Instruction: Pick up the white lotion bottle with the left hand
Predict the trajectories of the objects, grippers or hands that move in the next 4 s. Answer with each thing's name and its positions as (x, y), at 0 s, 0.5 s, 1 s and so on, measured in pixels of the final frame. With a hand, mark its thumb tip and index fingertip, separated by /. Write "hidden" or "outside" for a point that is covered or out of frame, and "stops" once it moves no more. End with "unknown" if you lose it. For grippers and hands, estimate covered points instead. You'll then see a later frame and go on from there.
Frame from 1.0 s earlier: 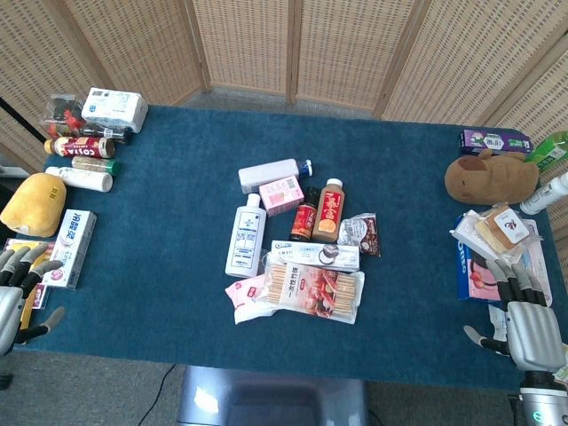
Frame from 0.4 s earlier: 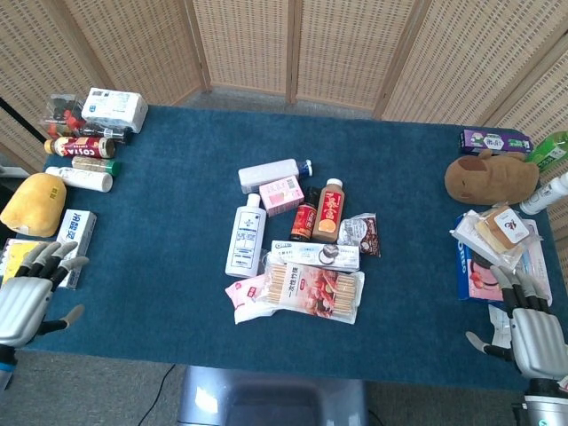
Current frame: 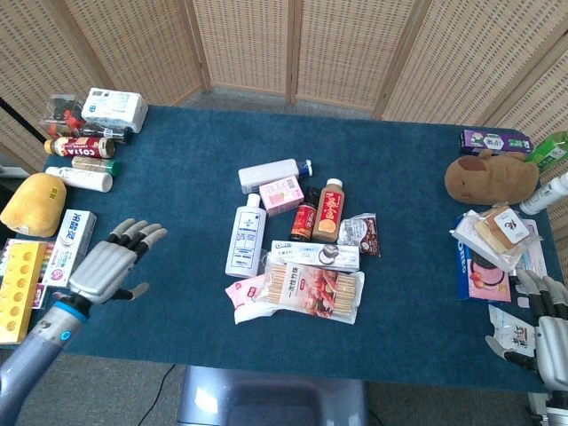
white lotion bottle: (246, 238) (246, 238) (245, 238) (233, 234) (215, 229) (215, 229) (215, 229) (213, 223) (209, 209)
pink and white packet: (253, 298) (253, 298) (252, 298) (248, 296) (242, 294) stops
left robot hand: (147, 285)/(166, 231) (217, 279)/(242, 233) (245, 280)/(274, 240) (220, 275)/(248, 233) (170, 261)/(191, 215) (170, 254)/(185, 205) (190, 254)/(205, 208) (204, 249)/(215, 204) (203, 235)/(208, 191)
right robot hand: (486, 337)/(519, 271) (516, 348)/(560, 285) (531, 351)/(566, 292) (531, 353)/(566, 292) (519, 352)/(566, 288) (513, 353)/(562, 289) (520, 358)/(566, 296) stops

